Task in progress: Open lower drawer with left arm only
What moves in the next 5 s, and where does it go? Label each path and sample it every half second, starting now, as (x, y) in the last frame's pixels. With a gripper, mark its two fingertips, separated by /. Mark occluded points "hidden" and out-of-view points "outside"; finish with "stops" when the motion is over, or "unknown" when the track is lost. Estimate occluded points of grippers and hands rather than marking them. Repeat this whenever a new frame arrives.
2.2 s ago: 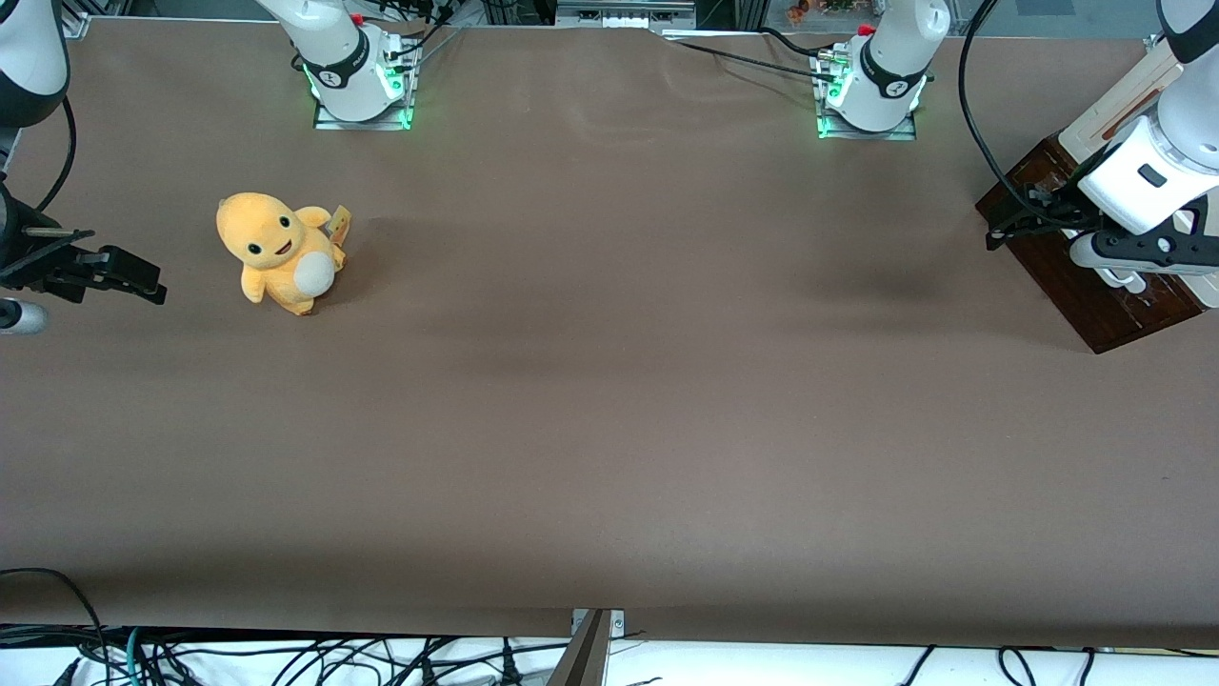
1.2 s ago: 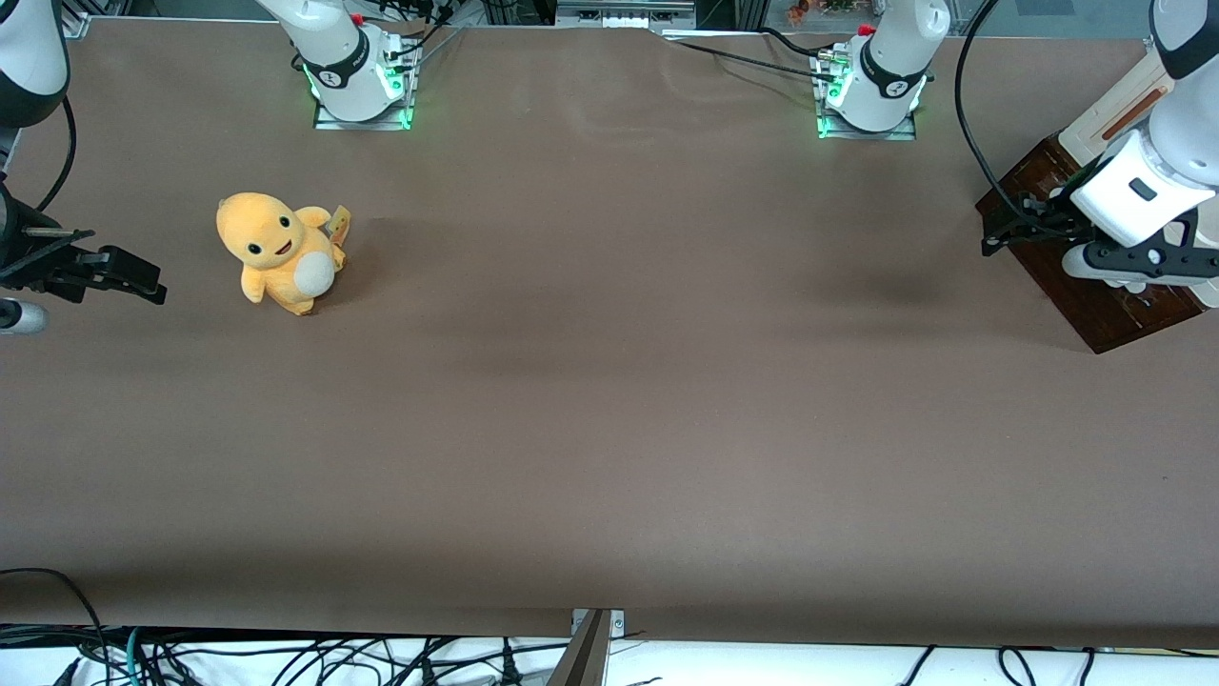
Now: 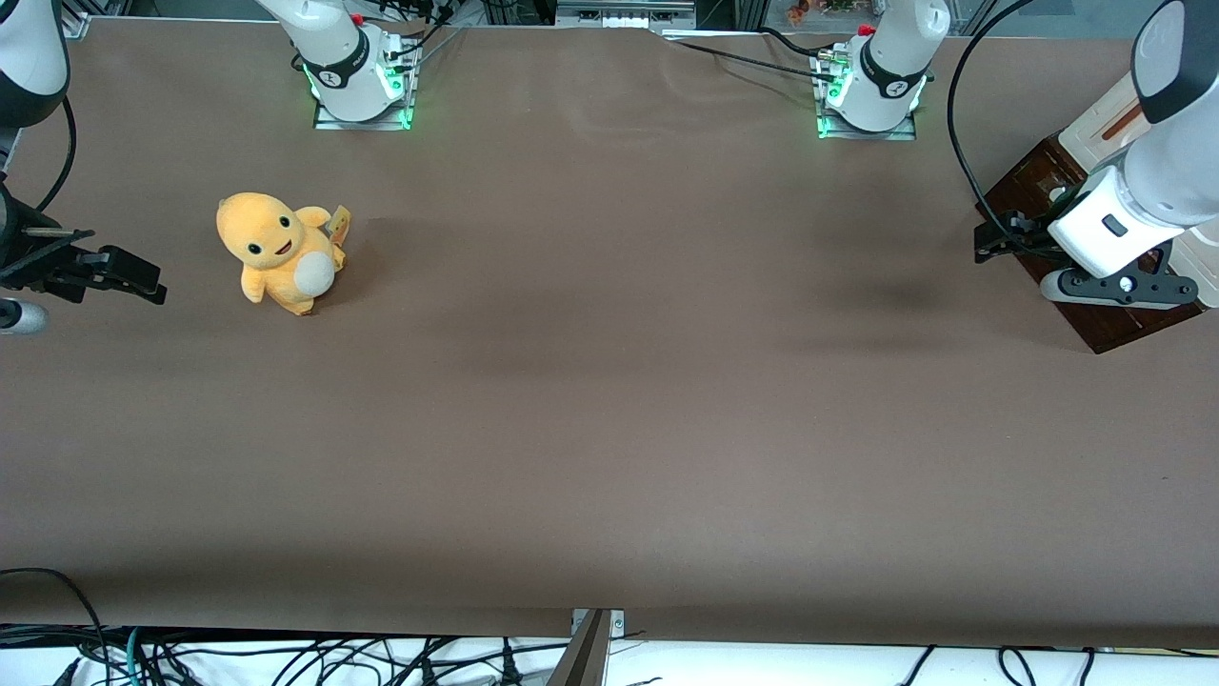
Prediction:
gripper: (979, 256)/(1051, 261) (1009, 258)/(1091, 251) (1006, 277)/(1079, 259) (1005, 261)/(1057, 238) (1040, 255)/(1083, 234) (1061, 249)/(1097, 228) (1066, 245)/(1091, 230) (1075, 240)/(1097, 227) stops

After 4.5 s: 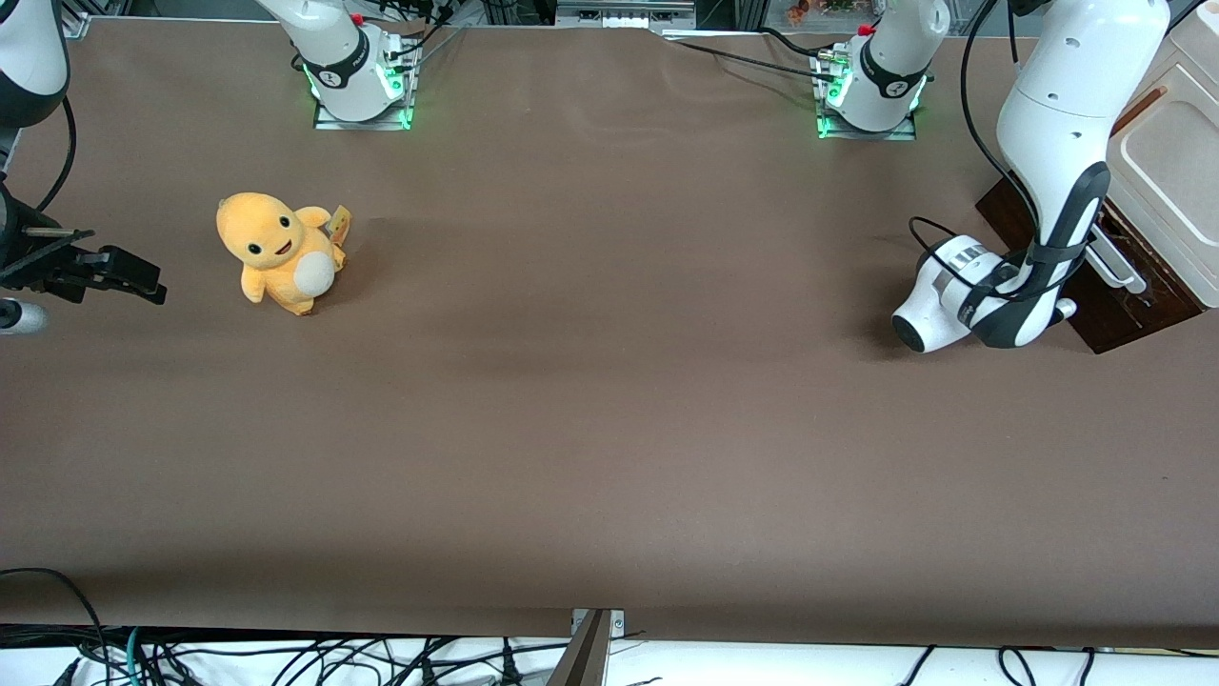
dark wooden lower drawer with white handle: (1149, 221) (1140, 226) (1130, 231) (1122, 235) (1113, 240) (1105, 244) (1099, 247) stops
gripper: (1084, 237)/(1092, 232) (1082, 238)/(1090, 233) (1071, 244)/(1078, 240) (1058, 250)/(1066, 245) (1046, 255)/(1053, 251) (1041, 258)/(1048, 253) (1038, 259)/(1045, 254) (1036, 260)/(1043, 255) (1029, 257)/(1039, 252) (999, 262)/(1034, 242) (981, 265)/(1029, 246)

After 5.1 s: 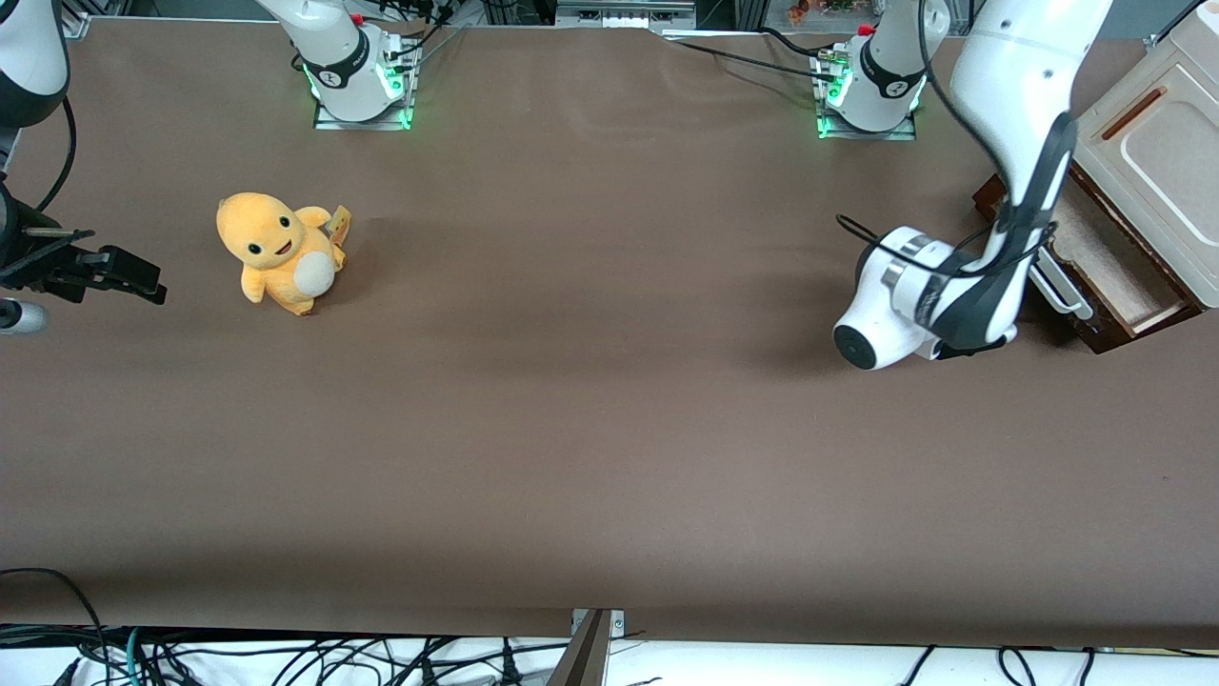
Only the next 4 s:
gripper: (981, 264)/(1032, 245) (960, 250)/(1028, 232) (970, 236)/(1045, 226) (973, 239)/(1047, 240) (995, 257)/(1070, 257) (992, 250)/(1066, 247) stops

